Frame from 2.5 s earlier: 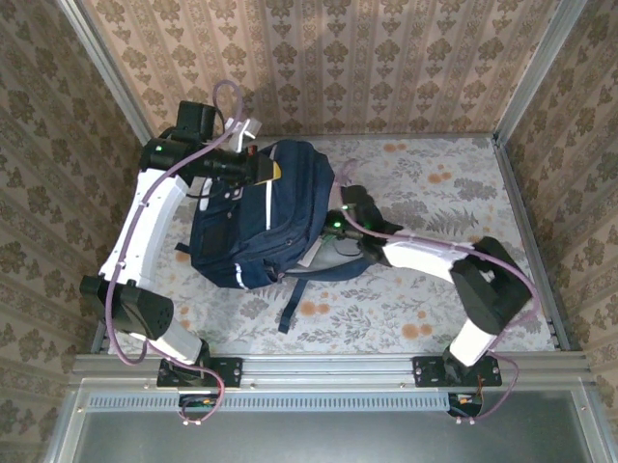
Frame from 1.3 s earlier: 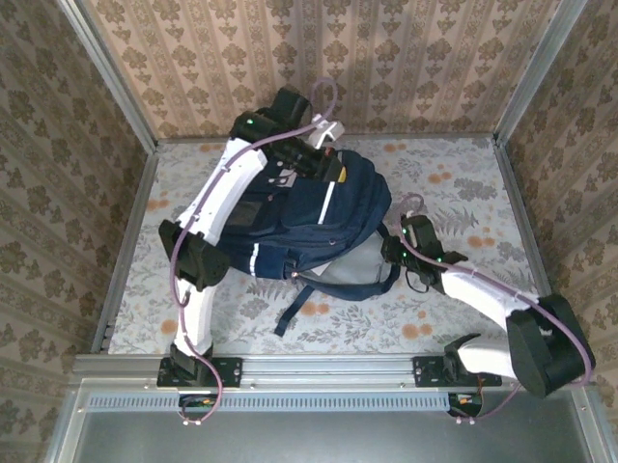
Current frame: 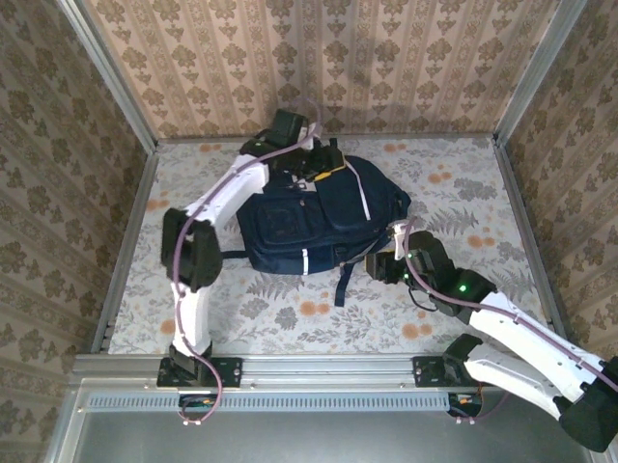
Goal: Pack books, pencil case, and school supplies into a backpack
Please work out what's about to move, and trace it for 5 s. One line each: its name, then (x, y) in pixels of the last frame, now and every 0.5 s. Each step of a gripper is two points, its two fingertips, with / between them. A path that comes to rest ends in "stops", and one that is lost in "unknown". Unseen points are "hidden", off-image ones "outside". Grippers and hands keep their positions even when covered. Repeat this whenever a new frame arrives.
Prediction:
left gripper: (341, 170)/(345, 165) (330, 194)/(341, 186) (323, 212)/(339, 203) (331, 207)/(339, 201) (329, 200)/(334, 195) (324, 193)/(328, 188) (321, 192)/(325, 187) (317, 192)/(321, 188) (312, 196)/(316, 191) (309, 201)/(313, 196) (309, 200)/(313, 195)
right gripper: (367, 267)/(368, 258) (373, 268)/(374, 261) (376, 270)/(377, 263) (367, 275)/(368, 268) (354, 275)/(355, 269) (343, 264)/(346, 259) (353, 248)/(358, 243) (361, 252)/(366, 248) (344, 268)/(349, 262) (340, 264)/(347, 257) (338, 254)/(344, 248)

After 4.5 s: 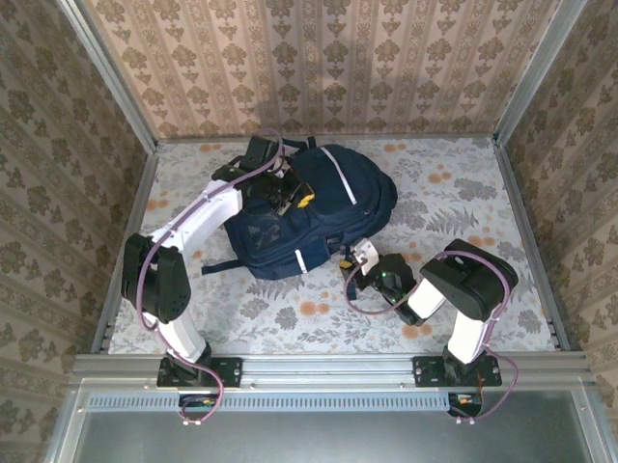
navy blue backpack: (308, 210) (308, 210) (308, 210) (307, 209) (306, 219) (294, 214) (285, 209) (286, 208) (287, 206) (288, 203) (305, 197)
left gripper: (309, 201)/(313, 196) (309, 200)/(313, 195) (309, 201)/(313, 196) (306, 203)/(311, 198) (276, 210)/(293, 199) (257, 259)/(274, 239) (246, 291)/(262, 265) (254, 275)/(267, 254) (254, 265)/(263, 253) (251, 255)/(260, 243) (253, 250)/(270, 230)
right gripper: (340, 264)/(347, 257) (338, 254)/(344, 248) (339, 250)/(344, 246) (350, 251)/(354, 247) (346, 268)/(351, 263) (320, 269)/(324, 264) (299, 270)/(303, 265) (301, 270)/(305, 265) (314, 269)/(317, 264) (329, 268)/(332, 263) (312, 267)/(315, 262)

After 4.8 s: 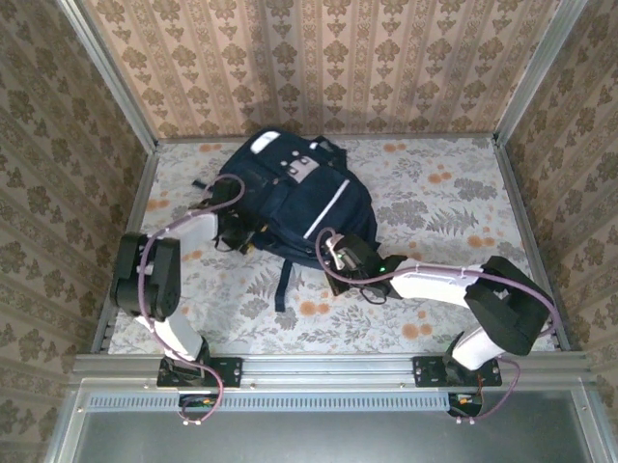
navy blue backpack: (293, 198) (323, 195) (323, 195) (320, 196) (316, 195) (308, 195) (305, 195) (303, 195) (295, 195) (292, 194) (290, 194)
left gripper: (250, 248)/(267, 228) (258, 253)/(274, 233) (276, 252)/(286, 240) (269, 245)/(274, 238) (264, 240)/(268, 235) (251, 235)/(261, 220) (262, 254)/(276, 235) (264, 253)/(271, 245) (250, 246)/(254, 241) (249, 250)/(257, 241) (253, 258)/(265, 242)
right gripper: (325, 268)/(328, 263) (293, 265)/(295, 260) (293, 265)/(295, 260) (311, 266)/(314, 261) (336, 262)/(339, 258) (299, 261)/(302, 253) (281, 261)/(284, 253) (293, 264)/(296, 259) (327, 254)/(330, 248) (320, 251)/(323, 246) (301, 252)/(304, 247)

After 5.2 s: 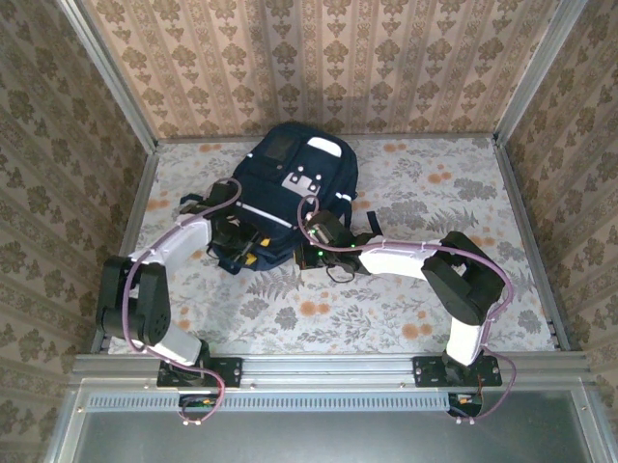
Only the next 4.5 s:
navy blue backpack: (289, 194) (288, 193) (288, 192) (298, 194) (317, 205) (325, 211) stops
left gripper: (254, 261)/(268, 243) (255, 256)/(265, 244) (256, 251)/(261, 245) (285, 252)/(289, 247) (331, 265)/(344, 256) (318, 228)/(326, 217) (262, 219)/(262, 209) (233, 241)/(233, 231) (229, 233)/(229, 224) (229, 229)/(229, 220)
right gripper: (294, 253)/(296, 247) (305, 246)/(308, 240) (316, 240)/(319, 234) (339, 232)/(343, 221) (362, 226)/(367, 212) (375, 221)/(380, 208) (396, 214)/(432, 209) (410, 224)/(462, 223) (411, 217)/(462, 216) (411, 211)/(463, 211)

